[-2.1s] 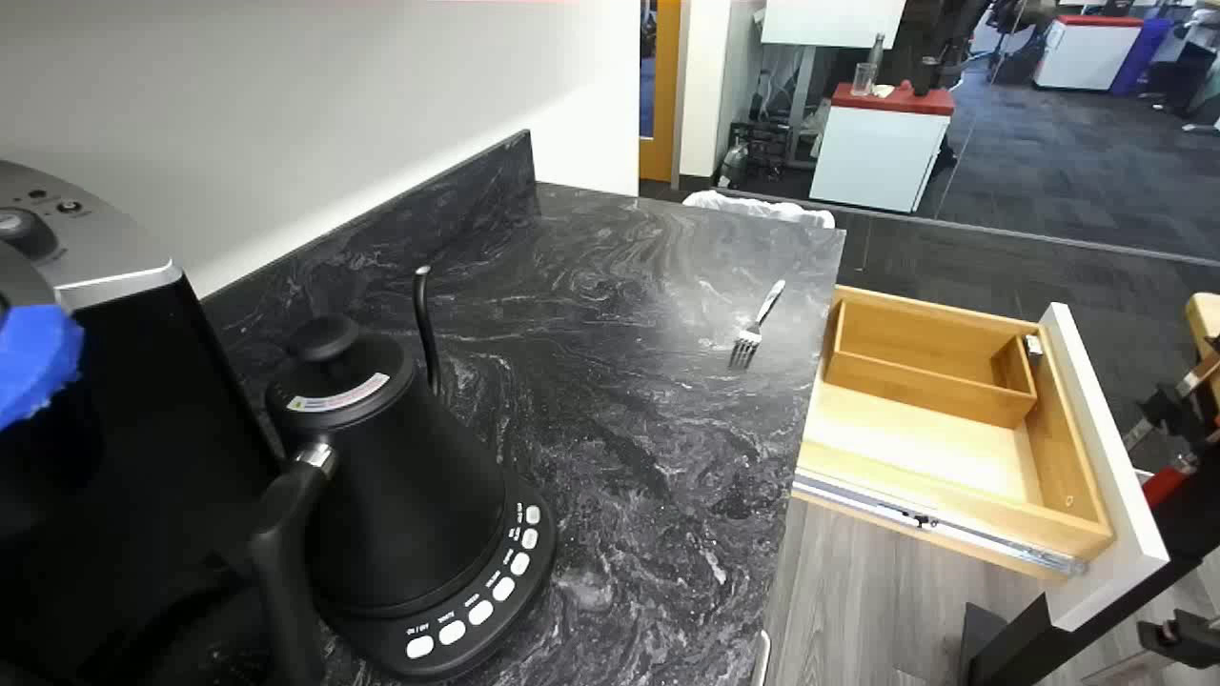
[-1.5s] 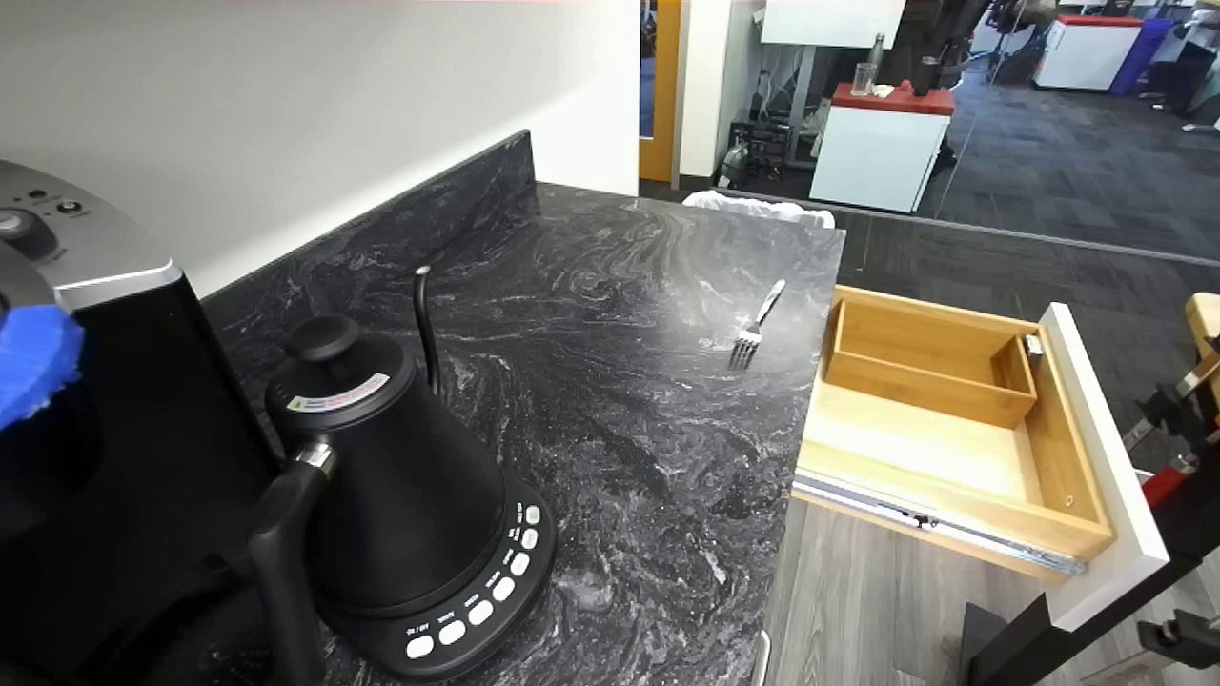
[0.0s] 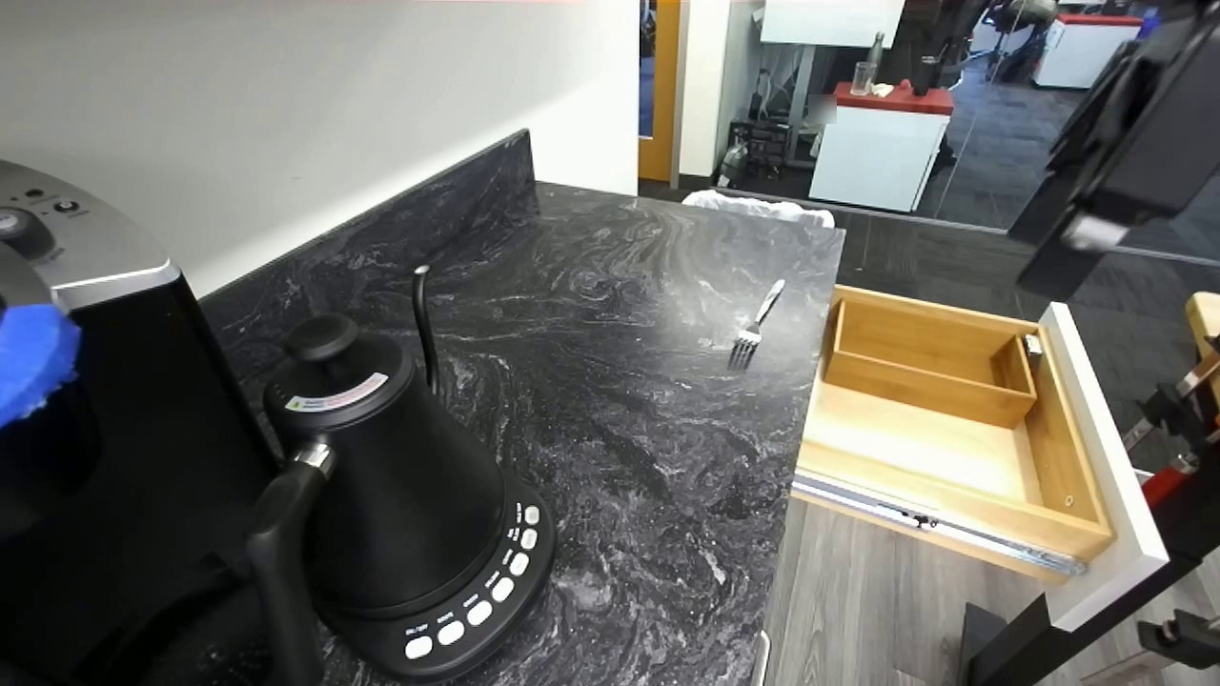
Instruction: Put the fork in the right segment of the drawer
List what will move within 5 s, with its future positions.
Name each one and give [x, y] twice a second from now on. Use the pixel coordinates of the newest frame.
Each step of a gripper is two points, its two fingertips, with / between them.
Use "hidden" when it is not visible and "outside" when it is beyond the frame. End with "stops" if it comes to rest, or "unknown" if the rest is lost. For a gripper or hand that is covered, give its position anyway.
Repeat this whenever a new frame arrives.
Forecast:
gripper: [1024, 241]/[1040, 287] [891, 301]/[853, 346] [893, 304]/[856, 351] [890, 301]/[854, 349] [849, 198]/[790, 218] [849, 163]/[781, 173] [810, 184]/[737, 185] [822, 214]/[748, 207] [825, 252]/[750, 244] [822, 247]/[749, 239] [829, 268]/[761, 258]

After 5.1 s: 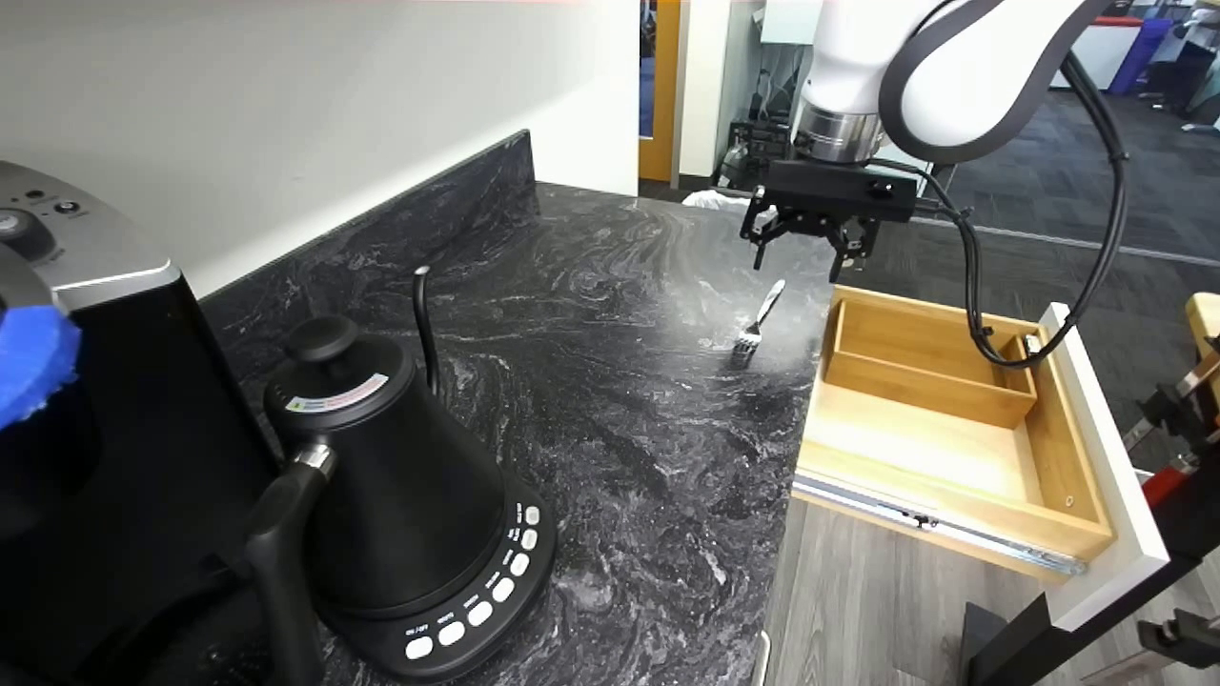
silver fork: [759, 322] [759, 322] [759, 322] [759, 322] [758, 321] [755, 318] [753, 292] [749, 315] stops
gripper: [829, 277]/[760, 266] [820, 311]/[751, 294] [809, 311]/[744, 295] [799, 317]/[741, 302] [775, 309]/[748, 302] [759, 302]/[758, 301] [752, 278]/[749, 277] [751, 252]/[748, 250] [766, 261]/[743, 255] [796, 277]/[741, 268] [813, 295]/[744, 287]

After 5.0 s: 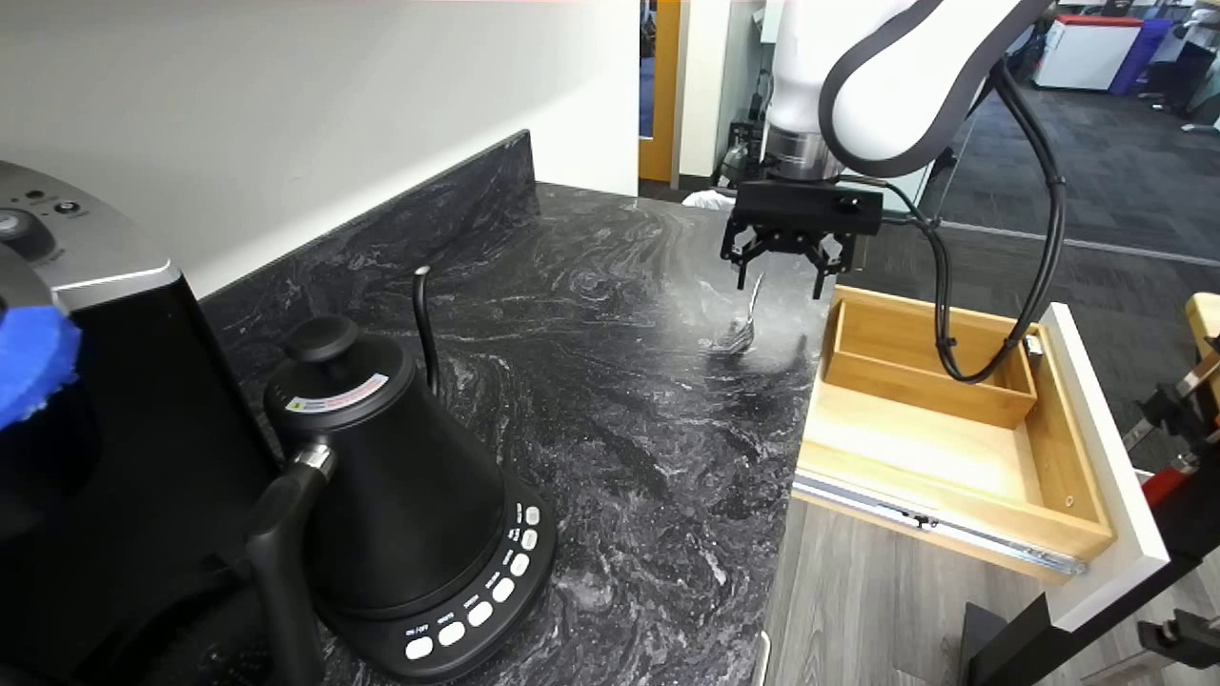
silver fork: [747, 316] [747, 316] [751, 316] [758, 314] [764, 313] [763, 315] [762, 316] [762, 316] [764, 315] [764, 308] [759, 289]
gripper: [813, 295]/[744, 287] [806, 313]/[736, 306] [797, 313]/[744, 307] [777, 313]/[759, 310] [769, 311]/[767, 311] [775, 312]/[760, 310] [796, 313]/[746, 307] [794, 314]/[748, 309] [775, 315]/[764, 314] [770, 313]/[768, 313] [754, 289]/[752, 288]

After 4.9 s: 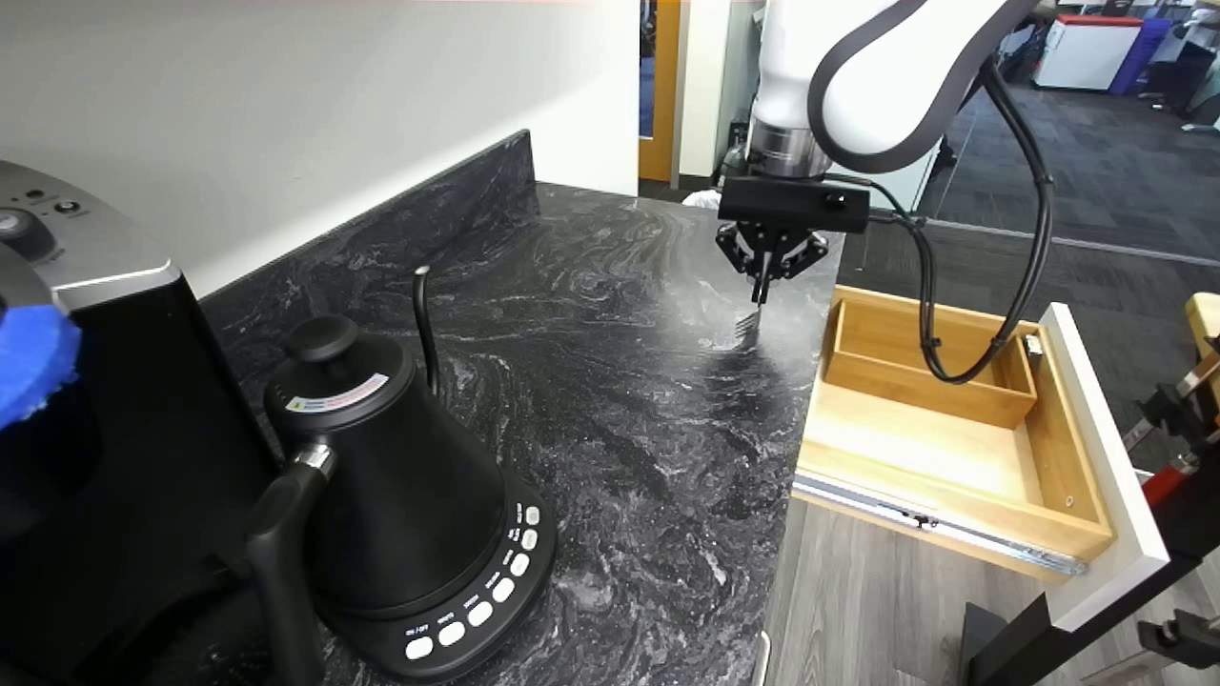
silver fork: [759, 297] [760, 266] [775, 252] [784, 239] [792, 220] [805, 194] [829, 167] [871, 143] [917, 146] [927, 177] [926, 205]
gripper: [760, 299]/[758, 299] [757, 268]/[755, 268] [777, 251]/[776, 251] [785, 247]/[784, 247] [790, 220]/[789, 219] [800, 206]/[799, 206] [828, 164]/[827, 164] [868, 138]/[866, 137] [926, 128]/[926, 128] [941, 179]/[939, 178] [916, 206]/[915, 206]

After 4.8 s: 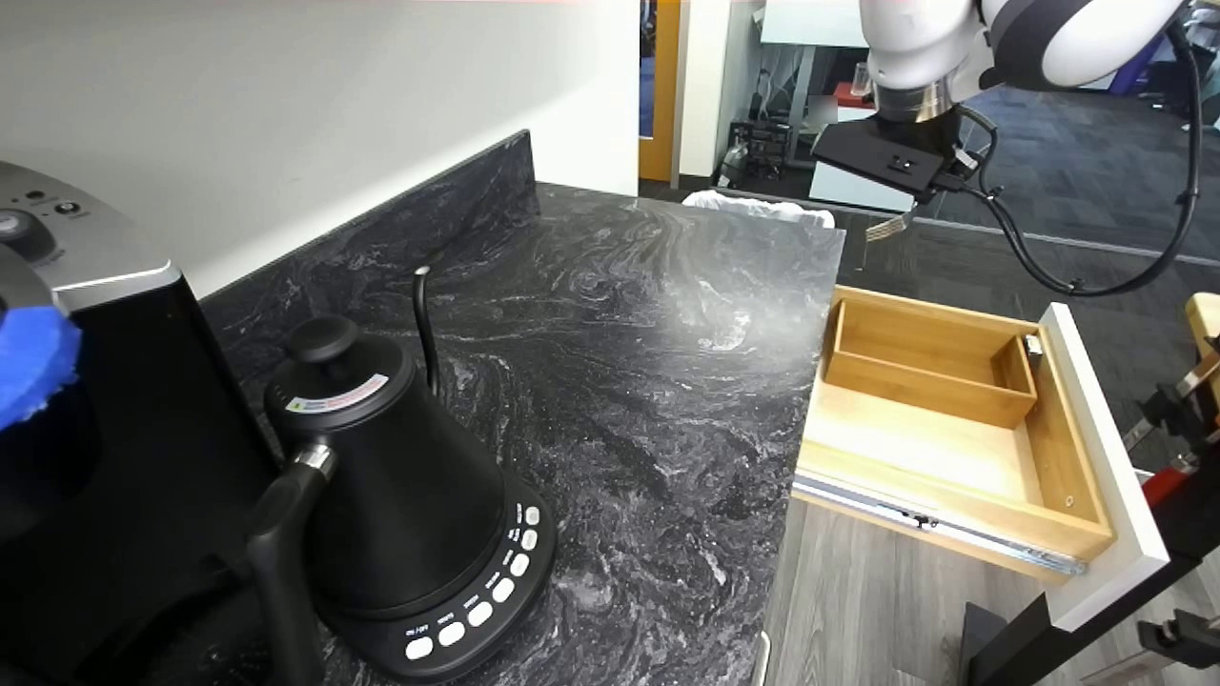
silver fork: [919, 202] [936, 210] [953, 217] [943, 229] [931, 226] [936, 218] [936, 238] [931, 247] [908, 324] [917, 370] [917, 370]
gripper: [923, 198]/[921, 197] [920, 211]/[919, 211] [948, 220]/[947, 219] [937, 231]/[936, 230] [926, 226]/[925, 225] [931, 214]/[930, 213] [929, 239]/[928, 238] [924, 244]/[924, 243] [928, 246]/[926, 244] [934, 257]/[920, 235] [944, 264]/[917, 223]

